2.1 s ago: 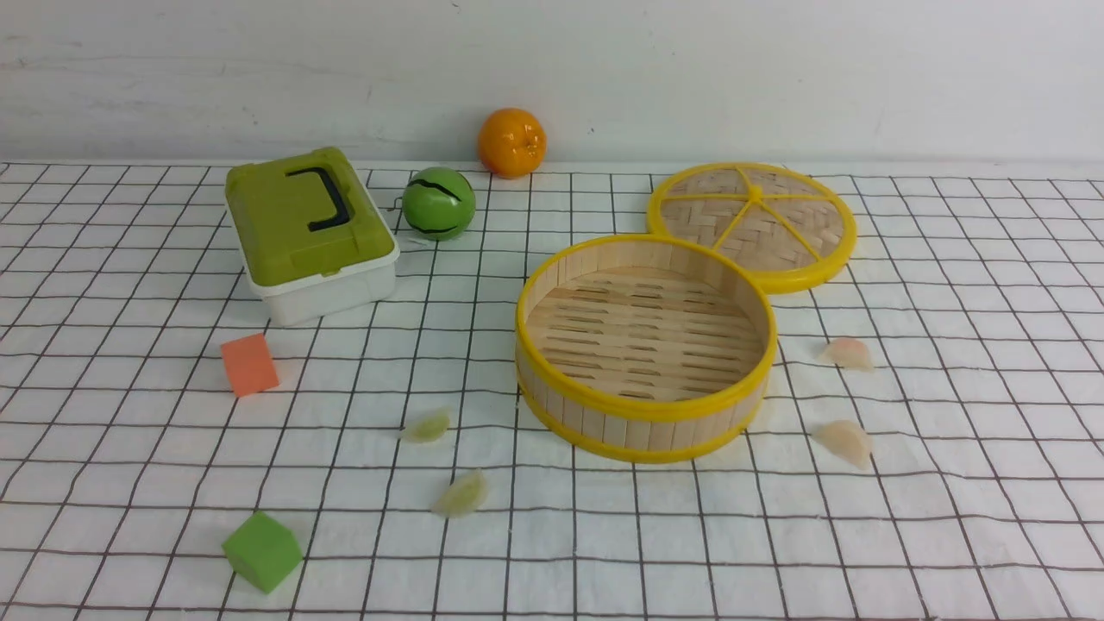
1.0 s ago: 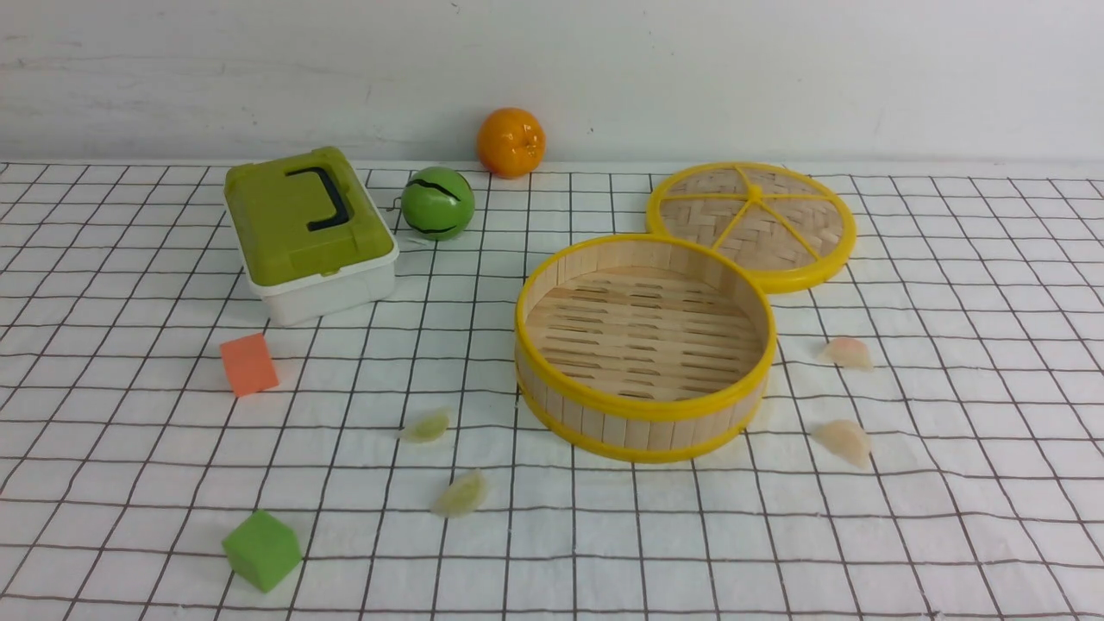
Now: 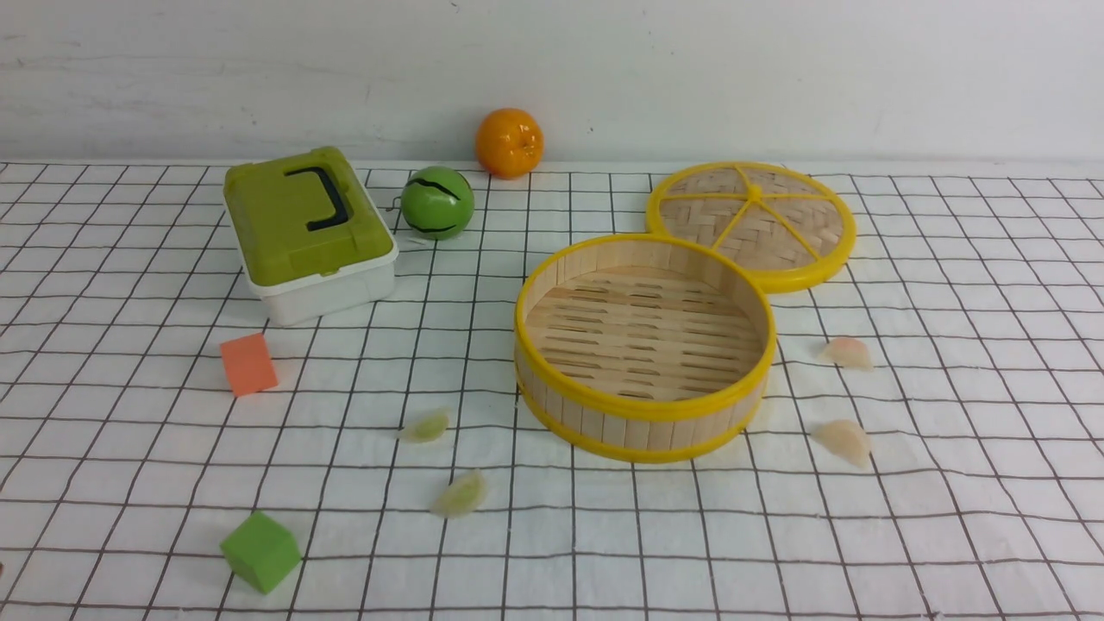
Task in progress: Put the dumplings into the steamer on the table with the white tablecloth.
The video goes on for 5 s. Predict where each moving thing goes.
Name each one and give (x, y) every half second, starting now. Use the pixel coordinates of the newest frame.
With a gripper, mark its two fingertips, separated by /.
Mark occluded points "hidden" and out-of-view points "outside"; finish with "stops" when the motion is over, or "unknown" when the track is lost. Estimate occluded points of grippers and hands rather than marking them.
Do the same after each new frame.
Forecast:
pale green dumpling: (426, 426) (426, 426) (426, 426) (426, 426) (426, 426) (425, 427) (444, 404) (557, 260) (599, 324) (595, 336) (595, 336)
robot's left gripper: outside outside outside (103, 311)/(103, 311) (415, 370)/(415, 370) (422, 391)/(459, 409) (438, 417)/(453, 423) (543, 208)/(562, 206) (607, 296)/(623, 293) (584, 284)/(630, 276) (446, 266)/(492, 279)
robot's right gripper: outside outside outside outside (972, 590)/(974, 588) (960, 587)/(963, 585) (954, 590)/(958, 588) (952, 588)/(957, 585) (944, 587)/(948, 585) stops

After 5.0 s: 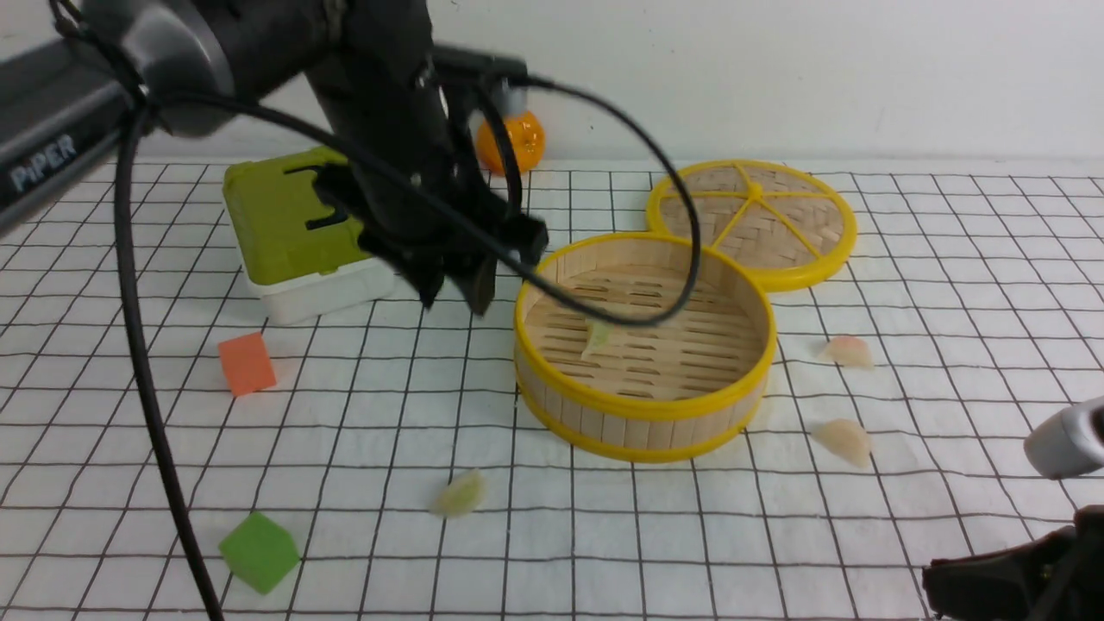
pale green dumpling: (461, 495) (457, 485) (453, 475) (564, 322) (633, 323) (631, 342) stops
cream dumpling: (844, 442) (844, 442) (844, 442) (844, 442) (844, 442) (844, 442) (844, 442) (844, 442) (849, 446) (824, 414) (716, 276)
robot's left gripper: (446, 266)/(492, 279) (444, 448)/(477, 471) (464, 483)/(487, 496) (624, 206)/(653, 201) (634, 300)/(659, 297) (624, 304)/(671, 294) (544, 60)/(560, 62) (132, 397)/(132, 397) outside outside (184, 597)/(184, 597)
robot's right gripper: (936, 591)/(943, 588) (926, 590)/(934, 587) (921, 586)/(929, 583) (920, 585)/(930, 581) (916, 580)/(926, 576) (907, 572)/(919, 568) (988, 458)/(1019, 456) (899, 405)/(950, 396) (822, 435)/(860, 415) (830, 429)/(850, 418) (684, 268)/(706, 265)

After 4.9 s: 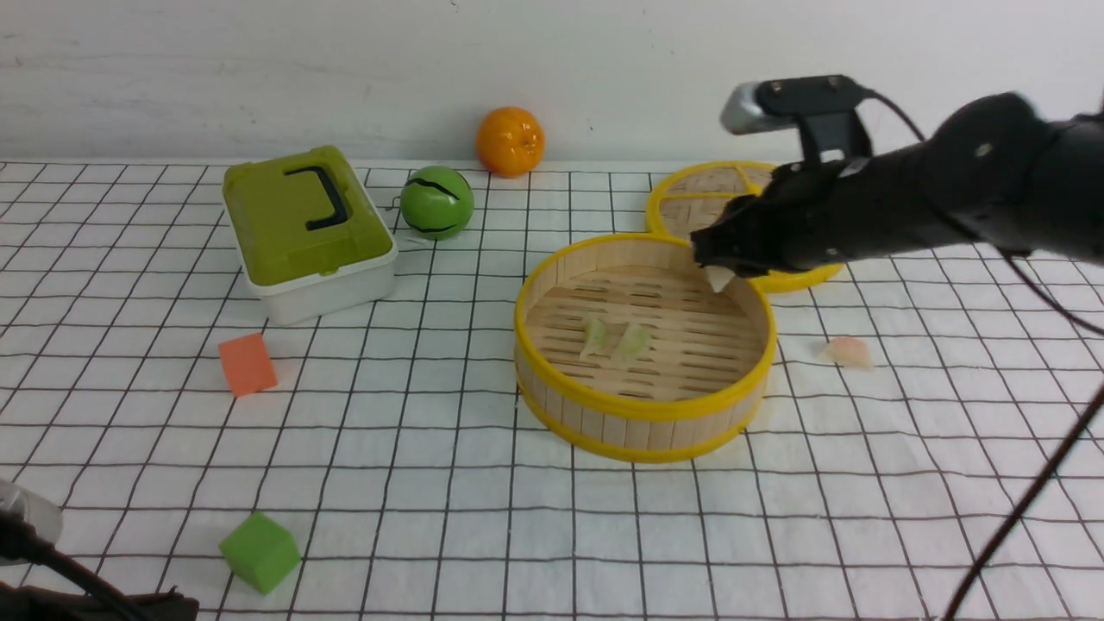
cream dumpling: (719, 271) (704, 299) (689, 327) (680, 343) (680, 343) (680, 343) (680, 343) (682, 344) (686, 345) stops
pale pink dumpling: (847, 352) (847, 352) (847, 352) hidden (861, 354) hidden hidden hidden hidden (659, 331) (656, 331)
robot's left gripper: (184, 598)/(184, 598) (181, 596)/(181, 596) (180, 594)/(180, 594) (183, 601)/(183, 601) (190, 615)/(190, 615) (190, 610)/(190, 610) (191, 608)/(191, 608) (190, 606)/(192, 607) (191, 606)/(195, 608) (197, 615)/(202, 618) (197, 616)/(204, 619)
robot's right gripper: (710, 249)/(732, 245) (672, 327)/(700, 325) (719, 266)/(761, 257) (803, 358)/(828, 332) (818, 331)/(838, 307) (848, 356)/(877, 335) (851, 312)/(870, 307) (674, 310)/(694, 309) (642, 332)/(664, 332) (651, 329)/(678, 330) (783, 195)/(807, 187)

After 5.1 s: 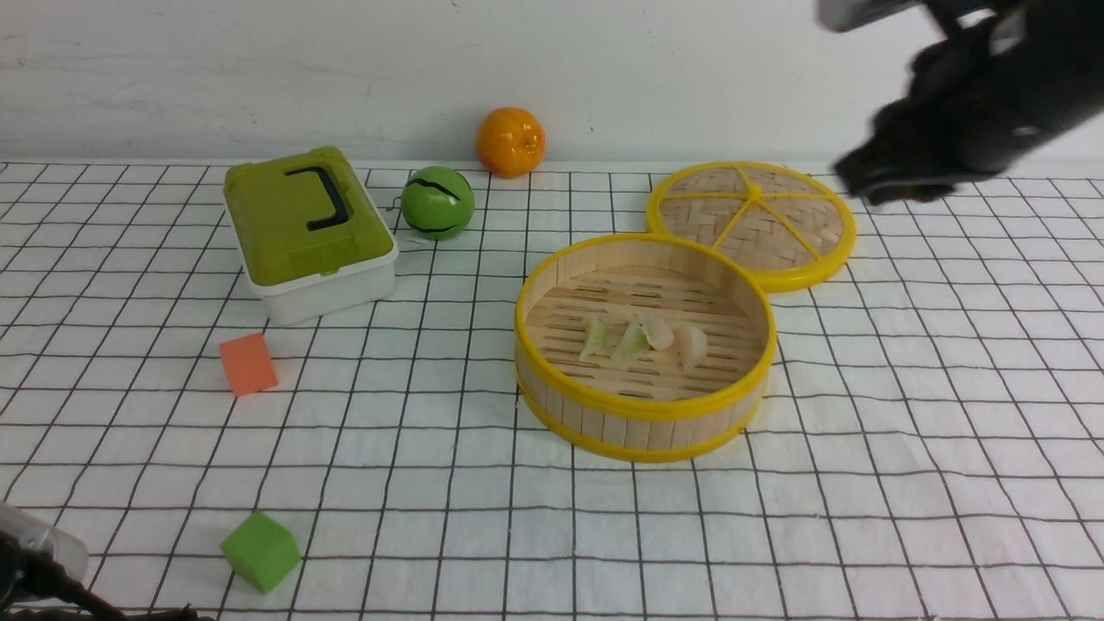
robot's left gripper: (196, 616)/(204, 619) (195, 615)/(205, 619) (194, 616)/outside (193, 616)/outside (191, 616)/outside (190, 616)/outside outside outside outside stops
robot's right gripper: (867, 182)/(886, 173) outside outside outside outside outside stops

